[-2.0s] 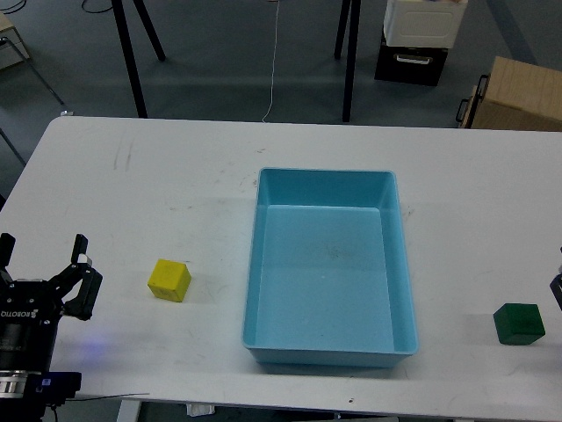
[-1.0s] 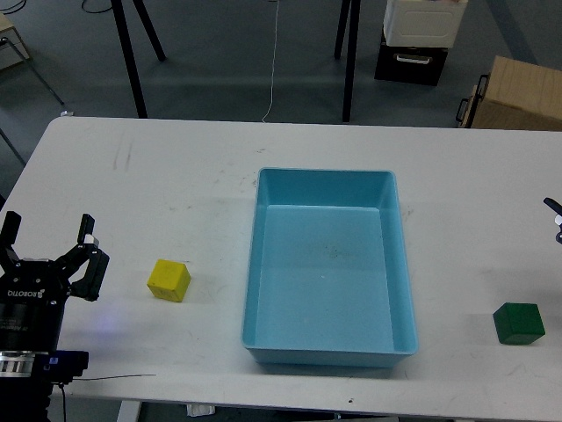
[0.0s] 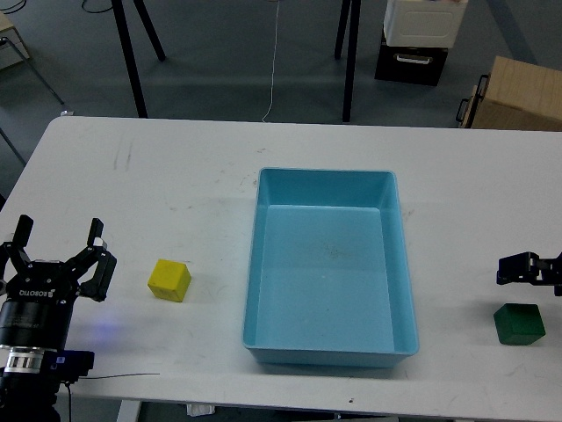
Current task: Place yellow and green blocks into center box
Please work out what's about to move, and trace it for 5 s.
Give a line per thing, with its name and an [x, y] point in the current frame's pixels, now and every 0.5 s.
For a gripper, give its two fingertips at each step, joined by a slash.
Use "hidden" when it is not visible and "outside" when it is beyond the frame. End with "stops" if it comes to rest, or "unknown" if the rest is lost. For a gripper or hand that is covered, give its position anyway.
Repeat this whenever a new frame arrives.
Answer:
green cube: [519, 324] [519, 324] [515, 322] [501, 298] [374, 223] [320, 262] [302, 275] stops
robot's left gripper: [35, 217]/[100, 222] [37, 223]/[102, 227] [42, 228]/[105, 233] [55, 227]/[117, 233] [58, 227]/[120, 234] [53, 231]/[115, 237] [58, 230]/[119, 236] [59, 225]/[121, 232] [59, 222]/[121, 229] [57, 222]/[119, 229] [39, 216]/[102, 221]
robot's right gripper: [501, 273]/[554, 286] [496, 314]/[550, 323] [506, 327]/[507, 327] [490, 271]/[490, 271] [364, 227]/[365, 227] [282, 281]/[327, 261] [295, 163]/[345, 165] outside/[392, 23] outside outside/[556, 236] outside/[557, 256]

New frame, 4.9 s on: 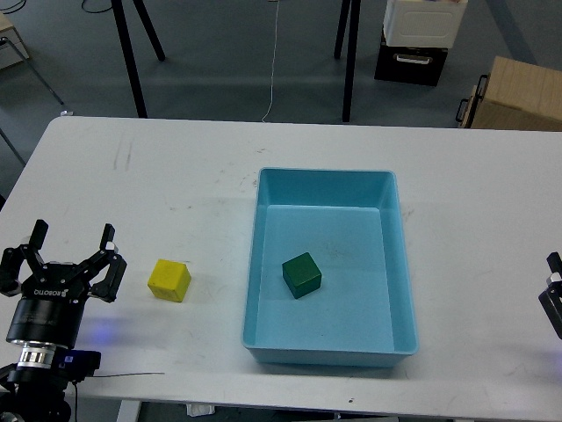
yellow cube: [169, 280] [169, 280] [169, 280] [169, 280] [169, 280] [169, 280] [169, 280] [165, 279] [196, 222] [298, 194] [322, 245]
robot's left gripper: [50, 221]/[112, 227] outside outside/[203, 28] [306, 151]/[257, 168] [219, 229]/[170, 219] [177, 261]/[130, 252] [182, 271]/[136, 265] [176, 280]/[147, 275] [168, 252]/[168, 252] [308, 177]/[308, 177] [335, 240]/[335, 239]
robot's right gripper: outside/[557, 254] outside outside outside/[560, 263] outside/[560, 277] outside/[559, 282] outside/[559, 282] outside/[559, 282] outside/[553, 283] outside/[550, 284] outside/[555, 289]

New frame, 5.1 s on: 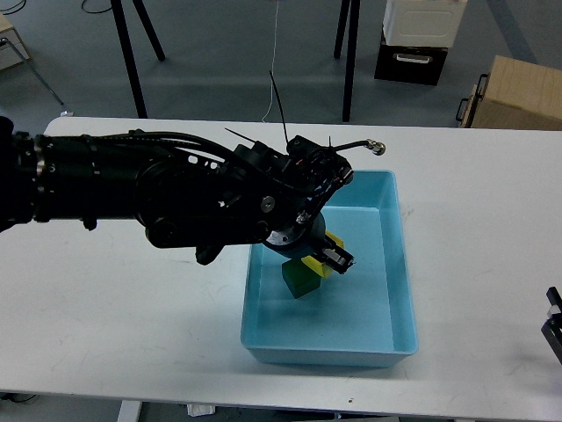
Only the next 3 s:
yellow cube: [322, 254] [318, 262] [314, 266] [306, 259] stops
robot's left gripper: [329, 246]/[328, 246] [335, 267]/[303, 247] [333, 259]/[298, 239] [359, 139]/[309, 142] outside outside/[69, 93] outside/[65, 228]
robot's right gripper: outside/[555, 289] outside/[557, 290] outside/[555, 293] outside/[551, 289] outside/[546, 260] outside/[524, 246] outside/[512, 254]

